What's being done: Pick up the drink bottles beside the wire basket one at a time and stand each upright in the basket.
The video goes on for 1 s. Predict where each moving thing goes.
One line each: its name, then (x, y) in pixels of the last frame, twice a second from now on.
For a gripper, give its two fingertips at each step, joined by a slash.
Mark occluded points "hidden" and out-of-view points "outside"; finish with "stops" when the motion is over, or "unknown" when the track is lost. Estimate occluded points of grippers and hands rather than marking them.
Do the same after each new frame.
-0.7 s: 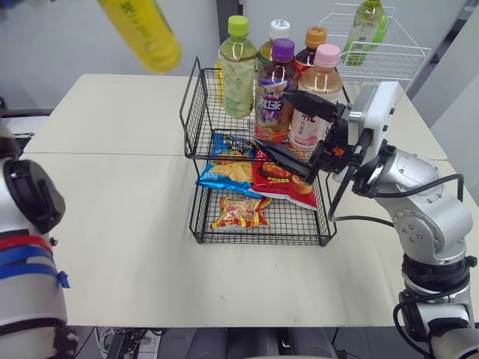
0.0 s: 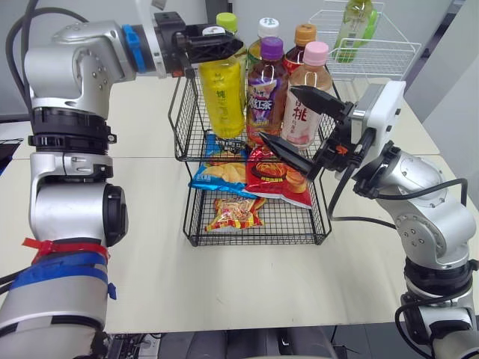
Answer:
yellow drink bottle with white cap: (222, 85) (225, 89) (234, 90)
left gripper: (243, 44)/(225, 28) (235, 46)/(214, 22) (136, 58)/(107, 37)
right gripper: (290, 88)/(259, 133) (293, 89)/(263, 133) (411, 35)/(379, 69)

